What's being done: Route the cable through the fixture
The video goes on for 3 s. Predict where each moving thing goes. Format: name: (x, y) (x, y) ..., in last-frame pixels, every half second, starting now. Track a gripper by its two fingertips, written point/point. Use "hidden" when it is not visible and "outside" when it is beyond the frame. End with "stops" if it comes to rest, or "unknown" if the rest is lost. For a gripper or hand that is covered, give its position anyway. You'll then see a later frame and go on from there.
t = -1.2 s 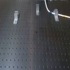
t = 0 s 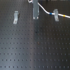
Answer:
white cable with colored bands: (48, 13) (48, 13) (47, 11) stops
robot gripper: (33, 3)/(34, 2) (32, 4)/(33, 3) (32, 5)/(33, 4) (32, 5)/(33, 4) (33, 6)/(34, 6) (33, 9)/(34, 8) (33, 10)/(34, 9)

